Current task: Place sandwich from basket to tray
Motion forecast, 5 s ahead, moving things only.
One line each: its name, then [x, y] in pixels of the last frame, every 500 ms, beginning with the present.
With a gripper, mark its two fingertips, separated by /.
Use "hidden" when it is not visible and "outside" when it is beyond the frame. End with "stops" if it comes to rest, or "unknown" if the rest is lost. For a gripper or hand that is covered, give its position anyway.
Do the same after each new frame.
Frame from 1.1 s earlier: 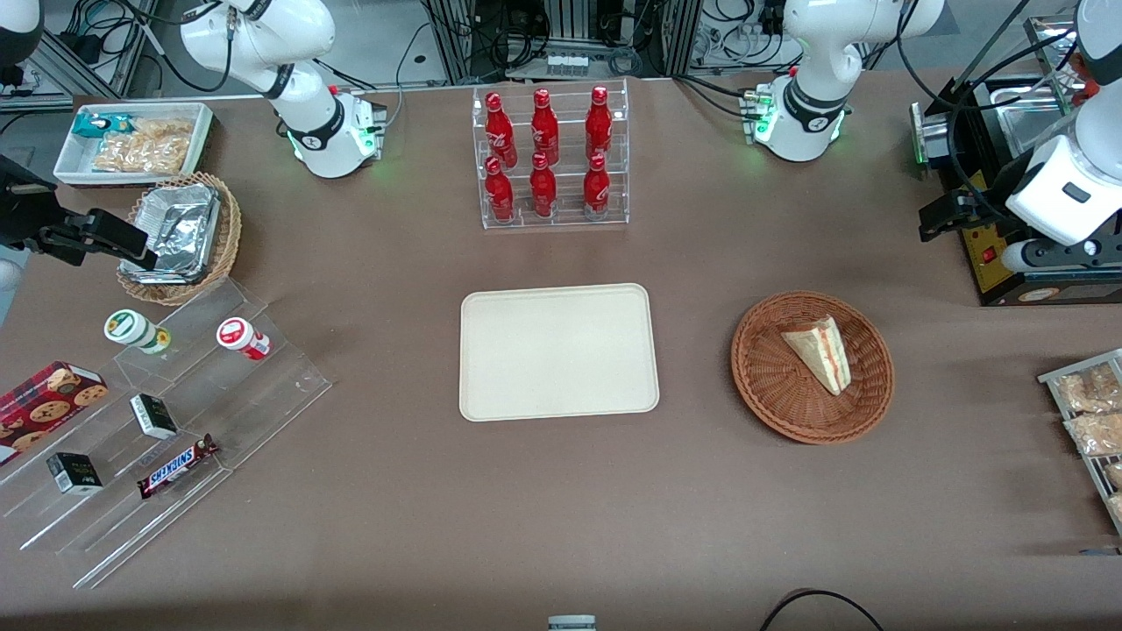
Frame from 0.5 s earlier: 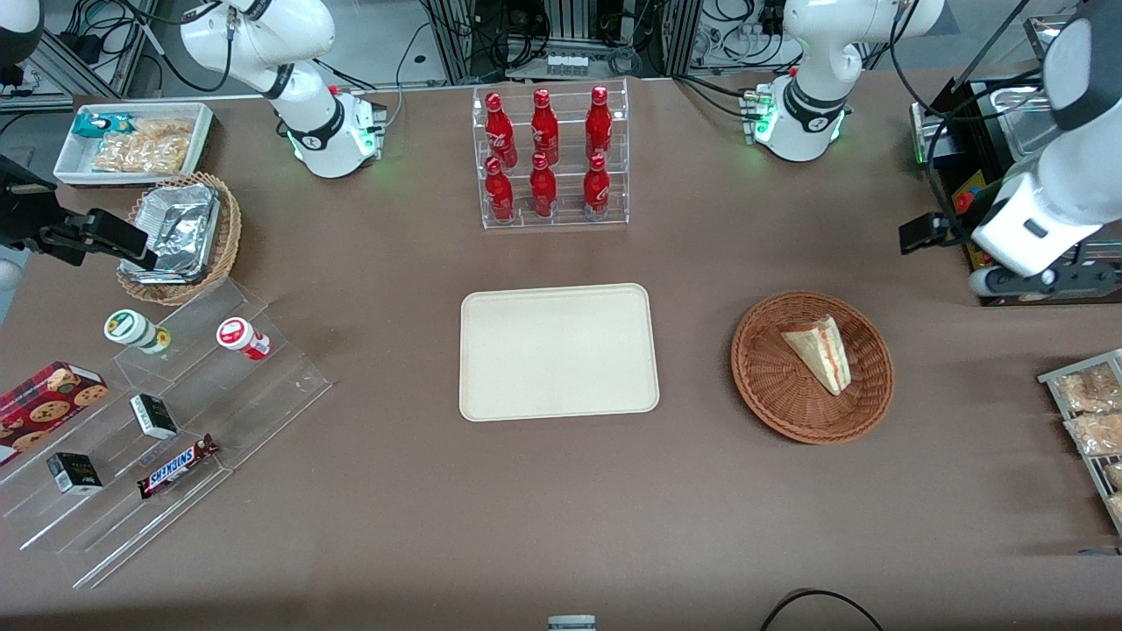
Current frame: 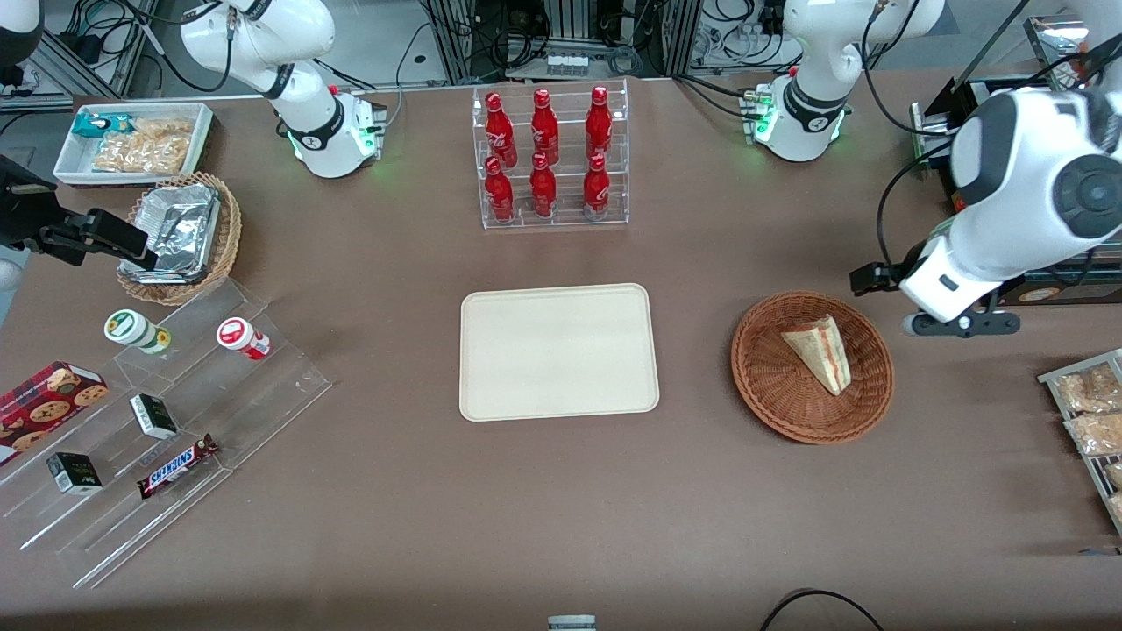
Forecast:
triangular sandwich: [819, 352] [819, 352] [819, 352] [819, 352] [820, 353] [816, 352] [771, 351] [699, 351] [629, 347] [572, 344] [557, 352]
gripper: [858, 291]/[917, 289] [827, 313]/[878, 308] [820, 330]/[859, 305] [814, 343]/[845, 311] [805, 346]/[834, 315] [814, 344]/[823, 335] [778, 325]/[785, 320] [702, 323]/[709, 320] [618, 324]/[625, 321] [561, 318]/[568, 316] [551, 332]/[558, 329]

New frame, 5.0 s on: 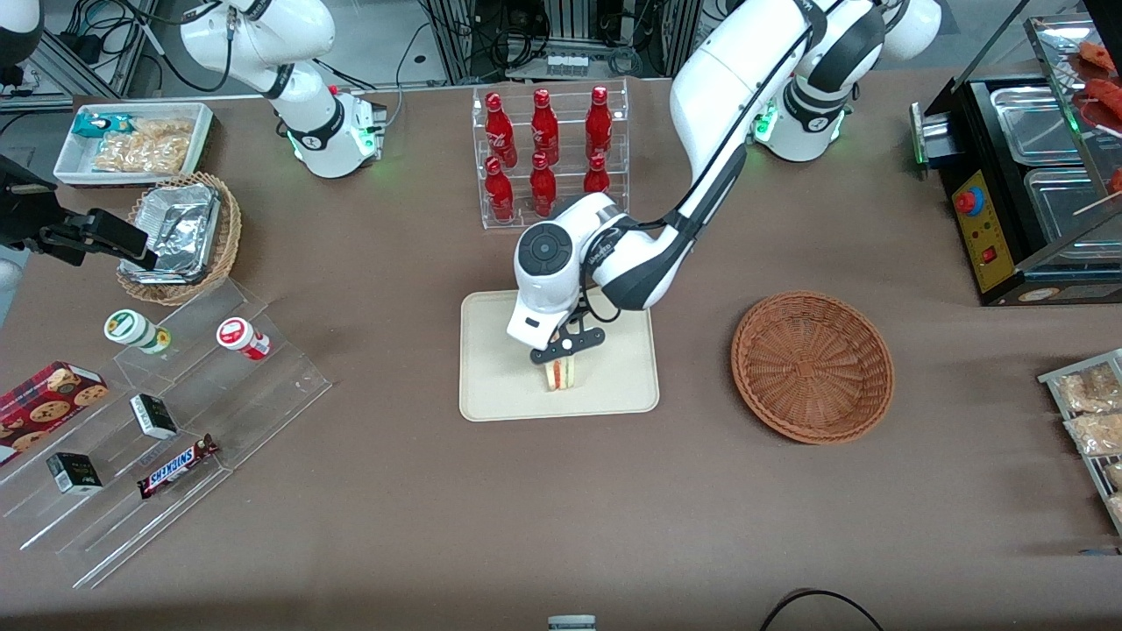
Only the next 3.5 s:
gripper: [551, 332]/[558, 329] [548, 330]/[555, 327] [535, 334]/[563, 325] [550, 329]/[599, 311] [646, 336]/[700, 318] [737, 327]/[796, 315] [809, 295]/[871, 285] [866, 257]/[934, 251]

